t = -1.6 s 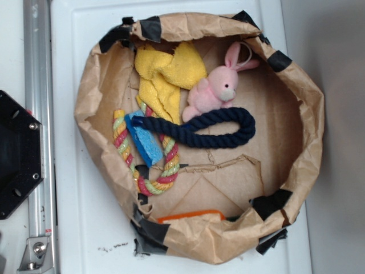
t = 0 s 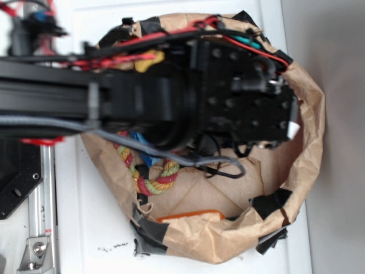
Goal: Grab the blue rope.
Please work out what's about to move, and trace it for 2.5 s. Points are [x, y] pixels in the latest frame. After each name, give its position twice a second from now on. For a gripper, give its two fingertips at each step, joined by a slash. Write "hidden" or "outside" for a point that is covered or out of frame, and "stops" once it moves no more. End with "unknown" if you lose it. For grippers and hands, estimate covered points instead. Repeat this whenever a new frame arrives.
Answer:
black robot gripper: [214, 91]/[212, 128] [231, 96]/[227, 130] [234, 106]/[220, 130] [226, 112]/[218, 132] [237, 113]/[232, 131] [245, 114]/[243, 130]

